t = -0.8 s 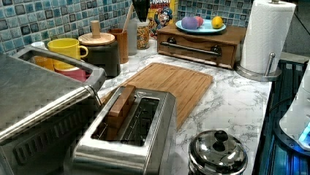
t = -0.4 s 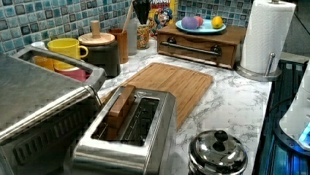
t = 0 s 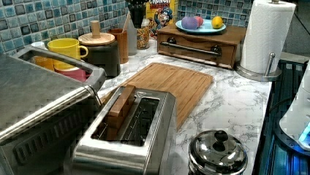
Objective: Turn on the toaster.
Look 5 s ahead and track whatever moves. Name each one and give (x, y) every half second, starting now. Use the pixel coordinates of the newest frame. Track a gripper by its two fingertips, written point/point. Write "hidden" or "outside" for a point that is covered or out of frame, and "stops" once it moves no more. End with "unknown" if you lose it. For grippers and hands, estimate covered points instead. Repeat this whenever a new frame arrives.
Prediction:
brown wooden toast block: (121, 112) (121, 112) (121, 112) (121, 112) (121, 112) (121, 113) (120, 118) (118, 124) (118, 127) stops
black robot gripper: (137, 28)/(139, 27) (144, 45)/(146, 44) (145, 69)/(147, 68) (157, 83)/(159, 82) (154, 92)/(156, 91) (152, 99)/(154, 98) (151, 104)/(153, 102) (148, 108)/(150, 107) (146, 111)/(148, 110) stops

